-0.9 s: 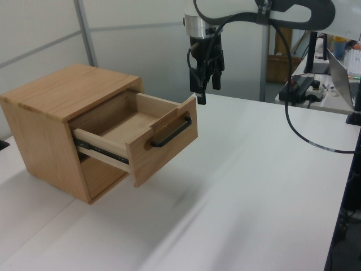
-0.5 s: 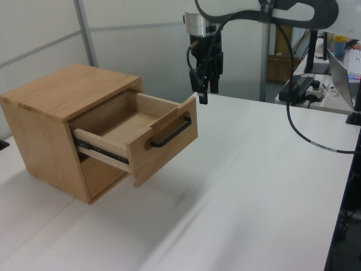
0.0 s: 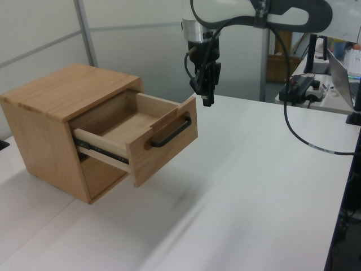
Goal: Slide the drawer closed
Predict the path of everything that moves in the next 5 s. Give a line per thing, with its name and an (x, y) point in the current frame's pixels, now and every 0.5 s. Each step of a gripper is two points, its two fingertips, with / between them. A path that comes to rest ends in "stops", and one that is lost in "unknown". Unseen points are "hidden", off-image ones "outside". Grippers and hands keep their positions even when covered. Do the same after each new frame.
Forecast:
wooden drawer with black handle: (136, 132) (136, 132) (132, 130) (122, 127) (107, 122) (95, 119) stops
gripper: (210, 103)/(207, 106) (206, 122)/(206, 122) (184, 130)/(184, 130) (163, 125)/(163, 125) (128, 122)/(128, 122) (111, 117)/(110, 117) (125, 117)/(125, 118) (161, 111)/(161, 111) (197, 107)/(196, 107) (204, 102)/(195, 109) (207, 95)/(191, 109)

